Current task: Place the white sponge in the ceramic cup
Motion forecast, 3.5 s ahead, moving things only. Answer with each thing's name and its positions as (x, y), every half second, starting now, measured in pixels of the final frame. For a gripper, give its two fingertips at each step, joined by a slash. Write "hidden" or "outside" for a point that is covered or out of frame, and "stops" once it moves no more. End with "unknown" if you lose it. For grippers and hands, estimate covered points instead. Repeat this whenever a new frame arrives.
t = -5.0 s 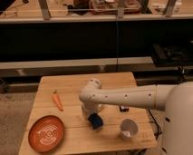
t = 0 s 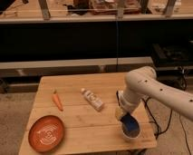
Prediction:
dark blue sponge: (129, 122) (130, 122) (132, 121) (133, 121) (134, 121) (135, 122) (134, 123) (132, 125)
robot's right gripper: (122, 118)/(120, 119) (124, 117)/(123, 118) (125, 117)/(124, 118) (126, 117)/(125, 118) (126, 117)/(125, 118) (127, 117)/(125, 118) (132, 116)/(119, 122) (136, 115)/(116, 123)

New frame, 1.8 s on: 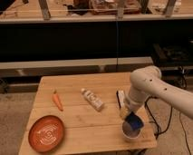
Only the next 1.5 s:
dark blue sponge: (134, 121) (135, 121) (135, 122) (133, 125)
robot's right gripper: (126, 117)/(125, 118) (127, 117)/(125, 118) (130, 116)/(122, 121) (135, 115)/(116, 123)

